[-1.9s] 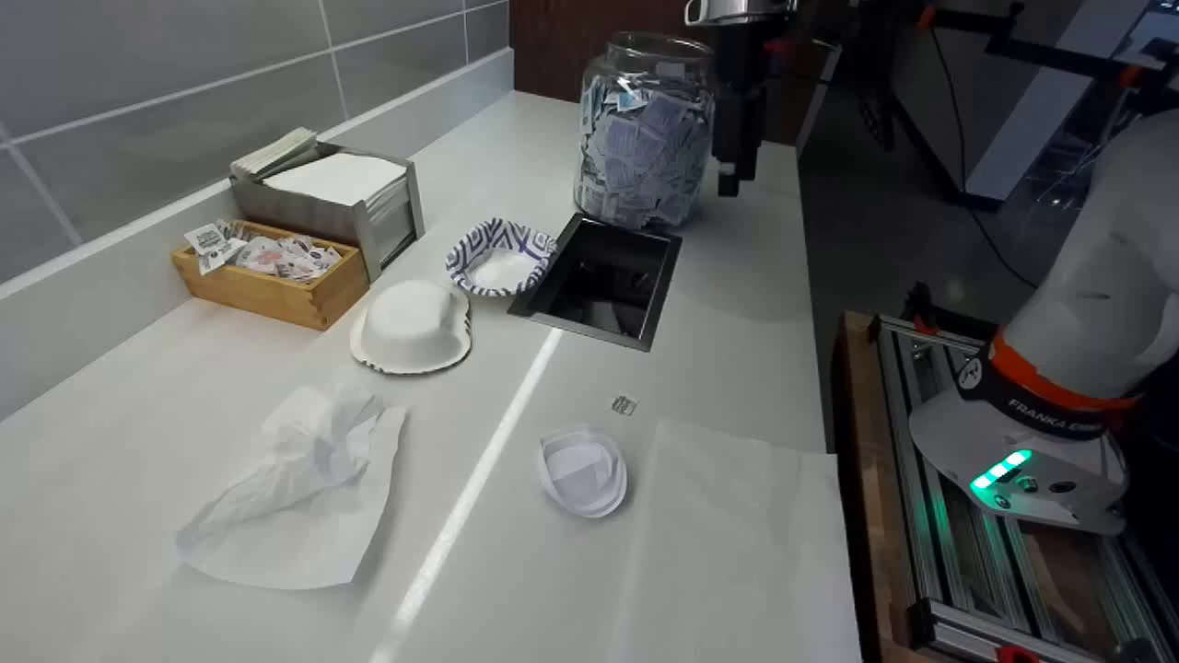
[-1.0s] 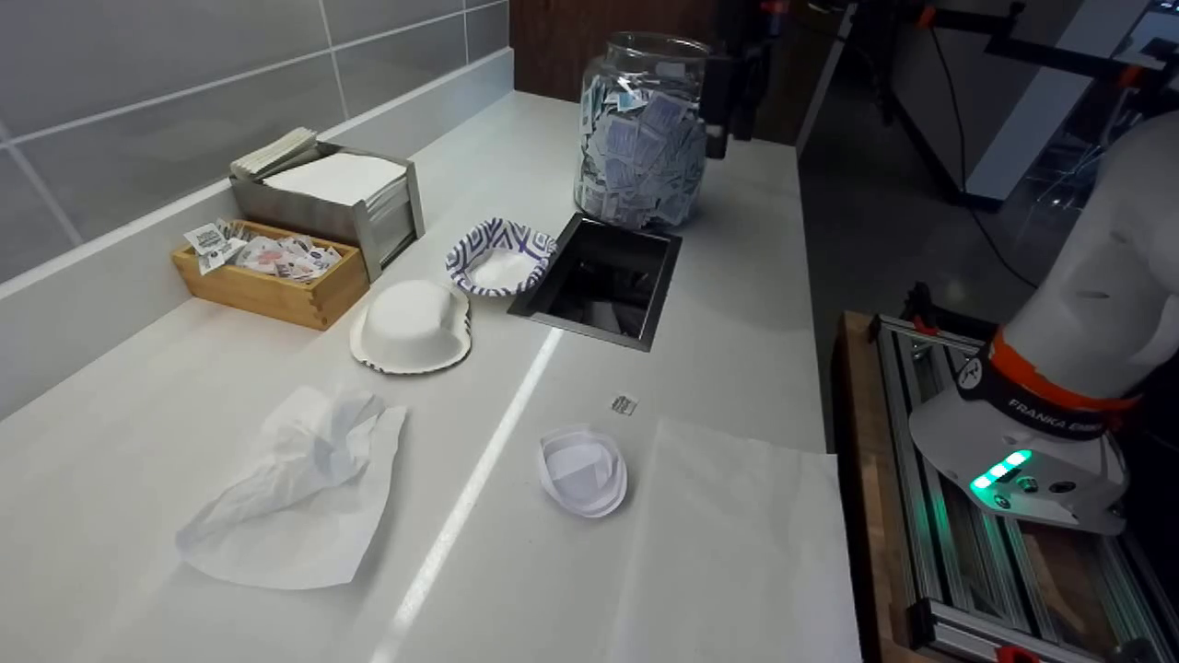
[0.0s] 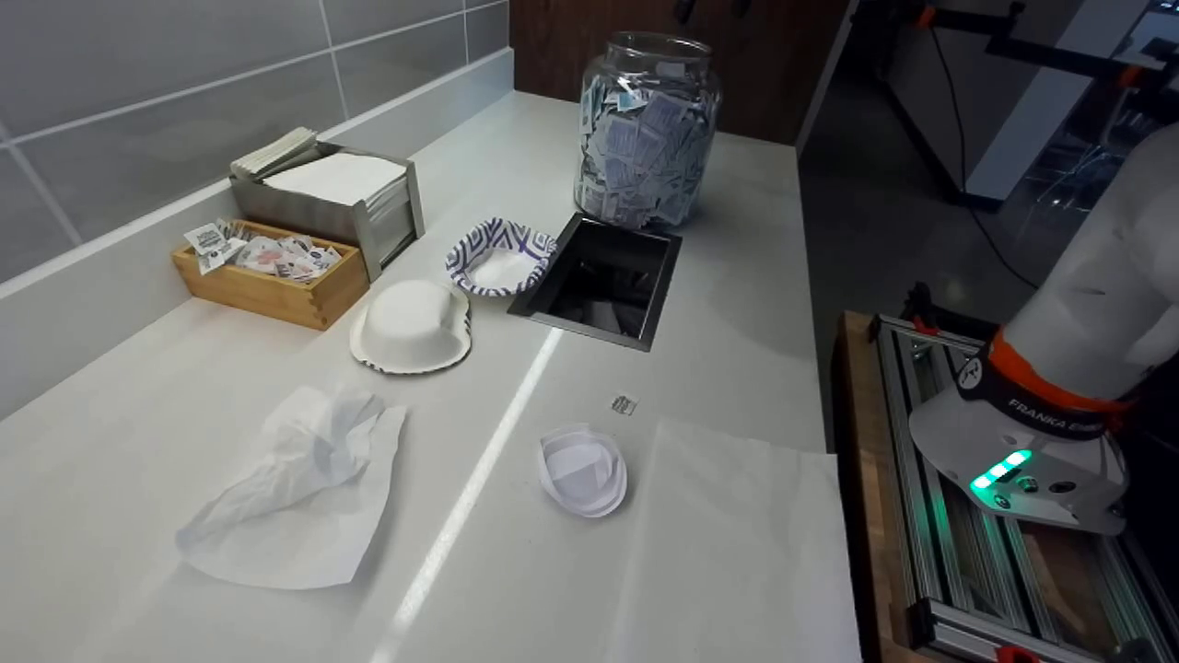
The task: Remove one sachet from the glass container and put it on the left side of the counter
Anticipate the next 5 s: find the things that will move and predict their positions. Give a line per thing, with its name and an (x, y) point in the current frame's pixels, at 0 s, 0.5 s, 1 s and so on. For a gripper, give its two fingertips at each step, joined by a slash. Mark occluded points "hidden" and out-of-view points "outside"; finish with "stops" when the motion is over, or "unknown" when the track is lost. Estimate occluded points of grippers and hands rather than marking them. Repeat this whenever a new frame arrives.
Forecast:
gripper: (733, 13)/(681, 19) (744, 7)/(690, 10) (740, 8)/(687, 9) (717, 19)/(667, 22) (688, 38)/(647, 42) (675, 58)/(638, 63) (669, 74)/(639, 79) (665, 85)/(642, 90) (663, 89)/(645, 93) (675, 84)/(642, 92) (659, 92)/(652, 94)

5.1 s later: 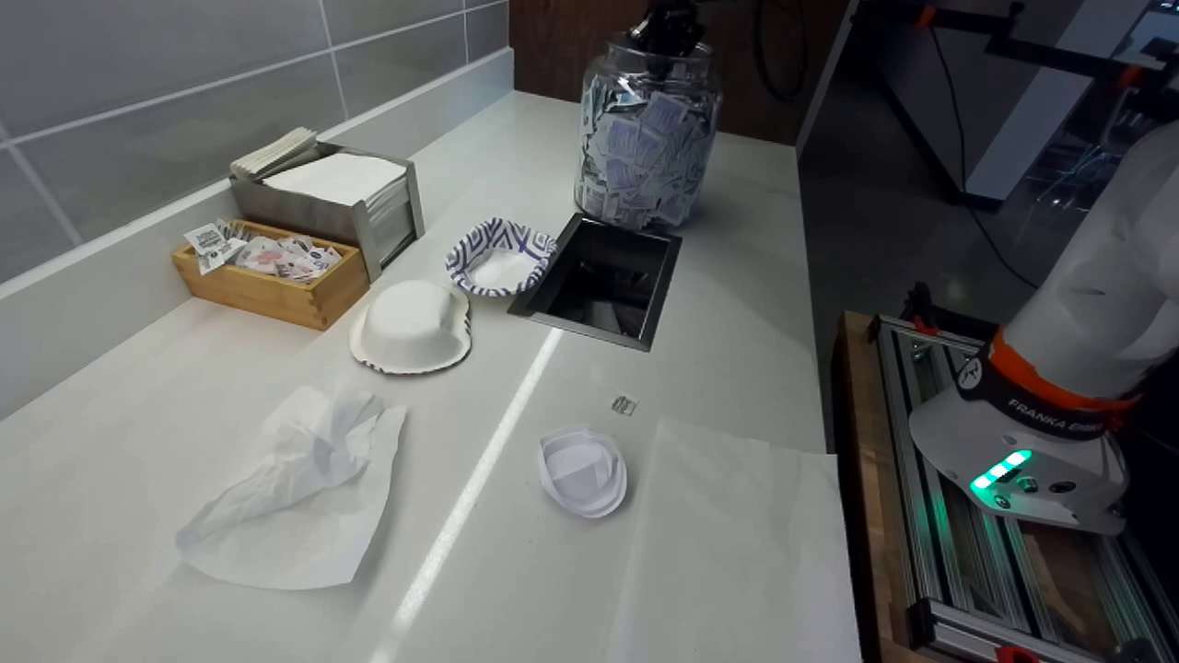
white and blue sachet: (660, 107) (660, 103) (665, 88) (671, 71) (683, 33) (701, 21) (728, 40) (704, 80) (666, 115) (631, 139) (597, 160)
gripper: (656, 93)/(655, 93) (656, 89)/(656, 89) (663, 71)/(662, 71) (667, 56)/(666, 57) (678, 16)/(677, 16) outside (729, 13)/(728, 13) (702, 58)/(701, 58) (655, 98)/(654, 98) (655, 93)/(654, 93) (590, 132)/(590, 132)

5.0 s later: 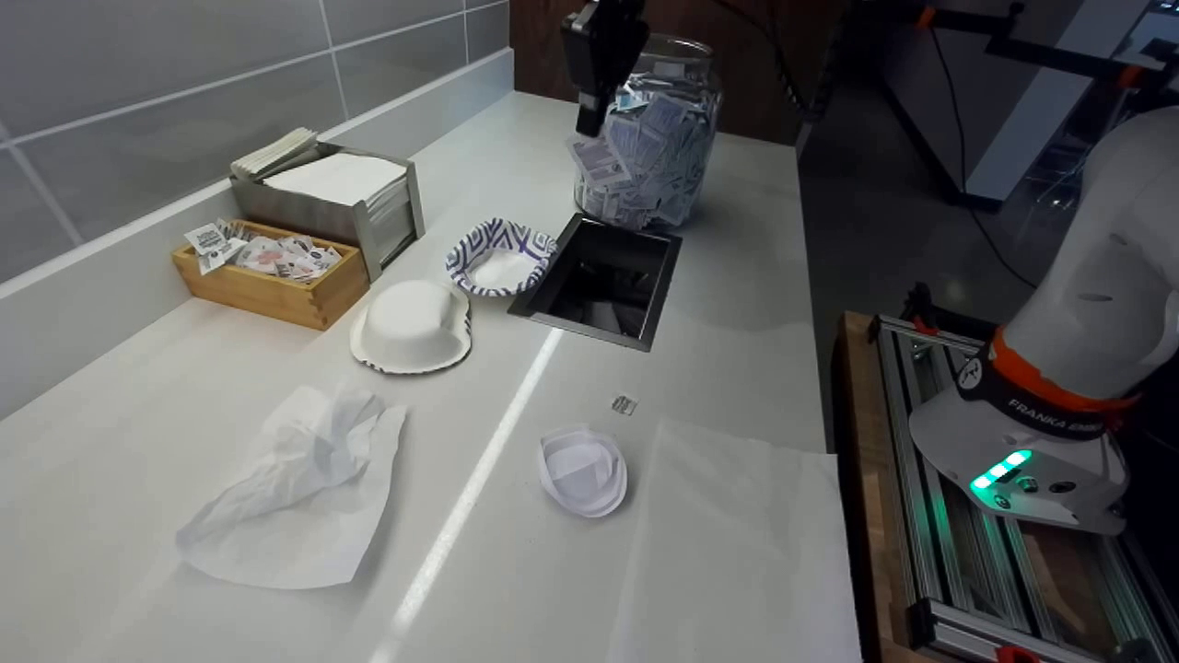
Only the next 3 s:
white and blue sachet: (597, 160) (574, 223) (567, 278) (563, 320) (559, 362) (554, 402) (554, 402)
gripper: (590, 132)/(590, 132) (565, 197)/(565, 197) (558, 259)/(558, 259) (556, 286)/(555, 291) (556, 273)/(549, 299) (557, 250)/(547, 286) (541, 153)/(526, 184)

